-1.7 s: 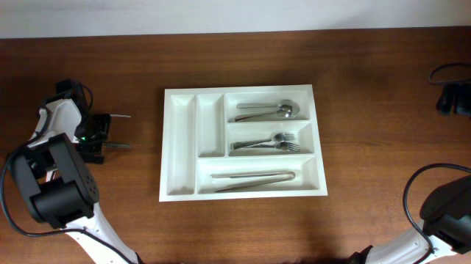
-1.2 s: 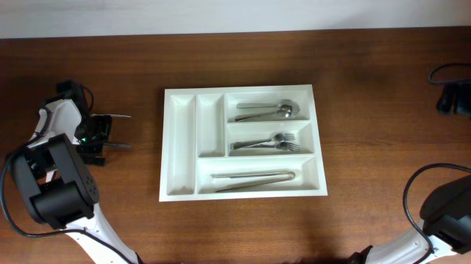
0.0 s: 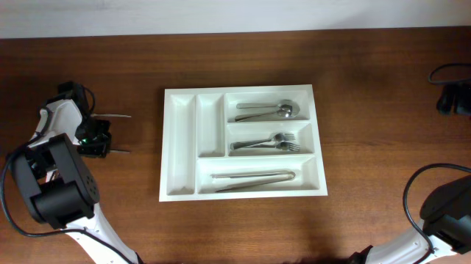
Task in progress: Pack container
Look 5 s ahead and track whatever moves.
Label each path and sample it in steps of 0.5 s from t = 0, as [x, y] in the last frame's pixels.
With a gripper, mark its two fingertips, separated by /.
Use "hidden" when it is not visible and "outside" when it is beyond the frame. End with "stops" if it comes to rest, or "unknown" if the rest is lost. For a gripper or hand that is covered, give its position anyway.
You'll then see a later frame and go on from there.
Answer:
small metal teaspoon: [108, 150] [111, 128] [172, 95] [177, 121] [174, 139] [179, 148] stops
robot's left gripper: [108, 153]/[108, 153] [108, 139]/[108, 139] [176, 98]/[176, 98] [177, 121]/[177, 121] [175, 137]/[175, 137] [177, 144]/[178, 144] [173, 127]/[194, 126] [162, 100]/[196, 90] [124, 91]/[144, 59] [131, 58]/[147, 23] [112, 109]/[125, 77]

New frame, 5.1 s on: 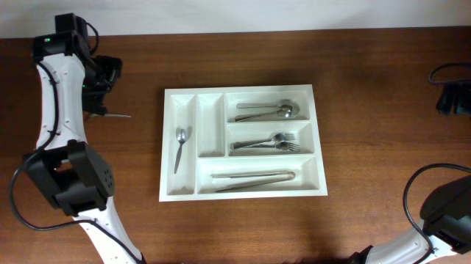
robot's left gripper: [107, 111]/[119, 79] [103, 126]/[112, 95] [94, 135]/[100, 106] [90, 133]/[96, 104] [95, 138]/[101, 110] [94, 133]/[100, 105] [94, 133]/[100, 105] [98, 138]/[104, 111] stops

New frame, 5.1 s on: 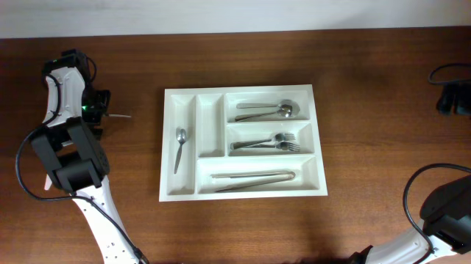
robot's left gripper: [100, 139]/[106, 113] [100, 137]/[107, 110] [100, 136]/[109, 109] [100, 134]/[110, 107] [100, 131]/[111, 104] [103, 125]/[109, 113] [104, 123]/[108, 115] [105, 119]/[106, 118] [105, 119]/[105, 119] [109, 90]/[109, 90] [135, 81]/[139, 79]

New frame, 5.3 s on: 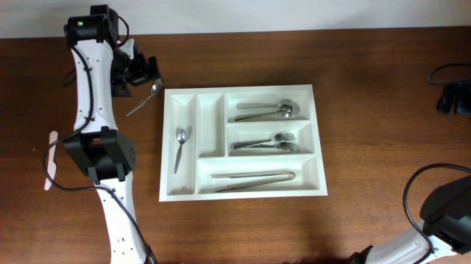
robot's left gripper: [135, 94]/[165, 82] [133, 90]/[165, 83] [114, 84]/[147, 79] [120, 91]/[152, 90] [117, 85]/[149, 87] [119, 89]/[150, 92] stops

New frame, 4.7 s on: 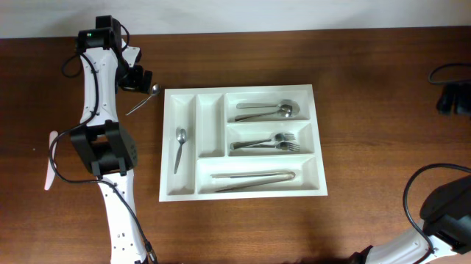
robot's left gripper: [119, 89]/[150, 91] [119, 89]/[150, 91] [119, 90]/[150, 93] [124, 93]/[154, 89] [128, 94]/[157, 85] [134, 98]/[161, 83] [143, 103]/[168, 86] [132, 98]/[161, 92] [133, 95]/[156, 94] [135, 93]/[150, 93] [138, 91]/[146, 91]

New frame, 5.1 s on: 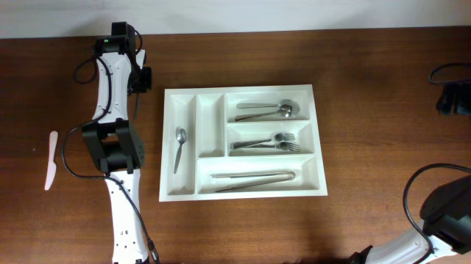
small metal teaspoon: [138, 97] [138, 96] [139, 96] [138, 96] [138, 96] [138, 96] [138, 96] [138, 95] [139, 87] [140, 92] [155, 89]
robot's left gripper: [139, 91]/[145, 91] [139, 90]/[144, 90] [141, 90]/[142, 90] [127, 90]/[155, 89] [124, 84]/[153, 79] [128, 85]/[149, 80] [133, 85]/[144, 82] [136, 84]/[143, 82] [137, 73]/[144, 71] [137, 77]/[144, 75] [151, 72]/[158, 69]

